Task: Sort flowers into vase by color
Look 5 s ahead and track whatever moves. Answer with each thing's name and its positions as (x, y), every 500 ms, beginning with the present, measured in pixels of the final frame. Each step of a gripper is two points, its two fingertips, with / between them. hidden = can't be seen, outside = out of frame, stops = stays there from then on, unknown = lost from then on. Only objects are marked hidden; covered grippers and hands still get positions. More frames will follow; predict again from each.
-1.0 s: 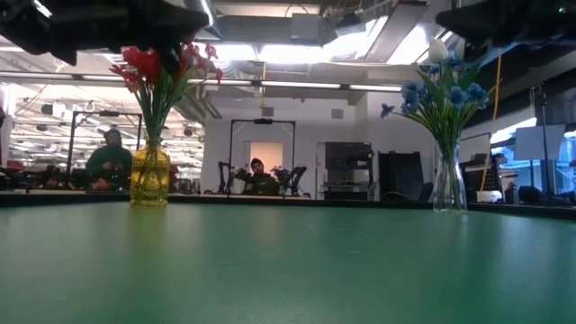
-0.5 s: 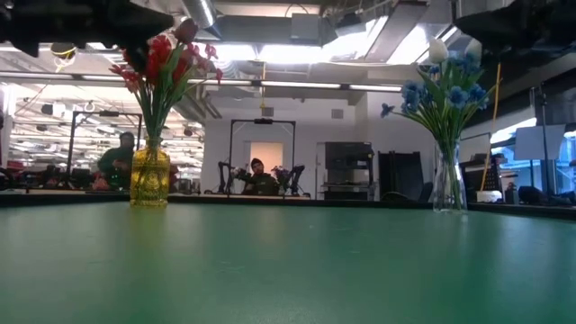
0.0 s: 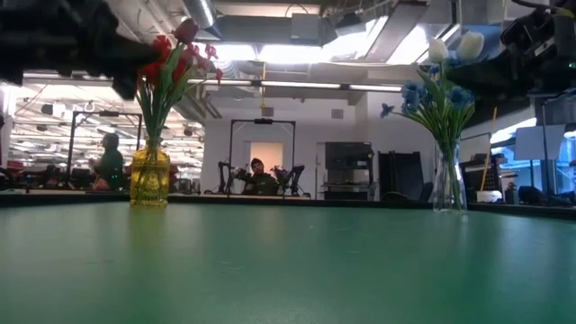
robot's left gripper: (161, 50)/(161, 50) (156, 72)/(156, 72) (154, 81)/(154, 81) stops
robot's right gripper: (451, 78)/(451, 78) (453, 94)/(453, 94) (445, 106)/(445, 106) (442, 111)/(441, 112) stops

